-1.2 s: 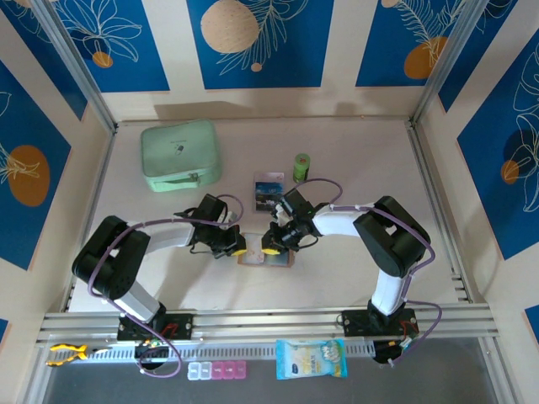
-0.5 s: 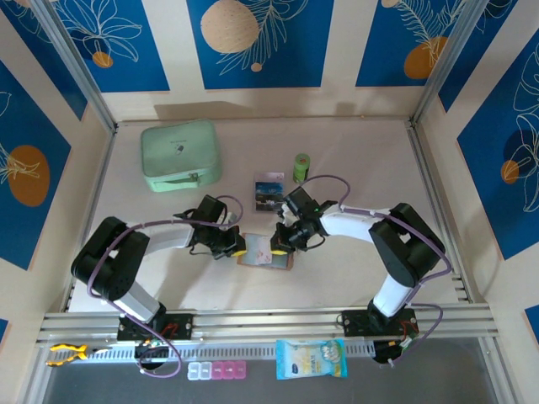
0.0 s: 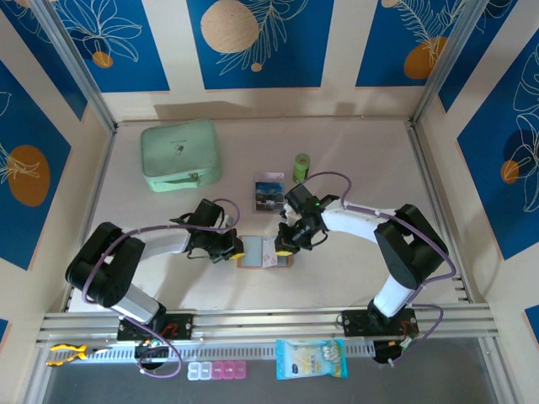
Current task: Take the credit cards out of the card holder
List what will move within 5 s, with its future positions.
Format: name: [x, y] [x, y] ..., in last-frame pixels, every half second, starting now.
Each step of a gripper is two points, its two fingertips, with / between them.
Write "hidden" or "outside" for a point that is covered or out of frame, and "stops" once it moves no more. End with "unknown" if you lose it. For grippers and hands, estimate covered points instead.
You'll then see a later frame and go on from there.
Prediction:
white and pink card: [270, 252] [269, 250] [269, 249] [275, 236] [280, 197] [275, 173] [275, 173] [271, 177] stops
robot's right gripper: [283, 245]/[284, 245] [276, 239]/[278, 239] [277, 240]/[278, 240] [286, 227]/[286, 227] [294, 190]/[294, 189] [289, 166]/[290, 165] [287, 164]/[287, 163] [287, 167]/[288, 163] [278, 179]/[280, 178] [262, 233]/[270, 233] [252, 243]/[256, 243]

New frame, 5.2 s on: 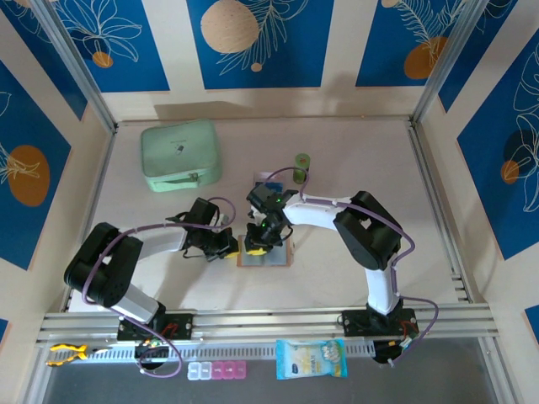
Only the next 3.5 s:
robot's left gripper: [240, 250]/[240, 250] [239, 250]/[240, 250] [231, 239]/[236, 236] [178, 214]/[207, 208] [148, 209]/[178, 207] [150, 193]/[180, 190] [161, 189]/[190, 190] [161, 188]/[190, 189]
robot's right gripper: [254, 244]/[259, 245] [264, 244]/[268, 244] [276, 224]/[289, 224] [338, 199]/[368, 205] [354, 193]/[382, 197] [352, 184]/[380, 187] stops

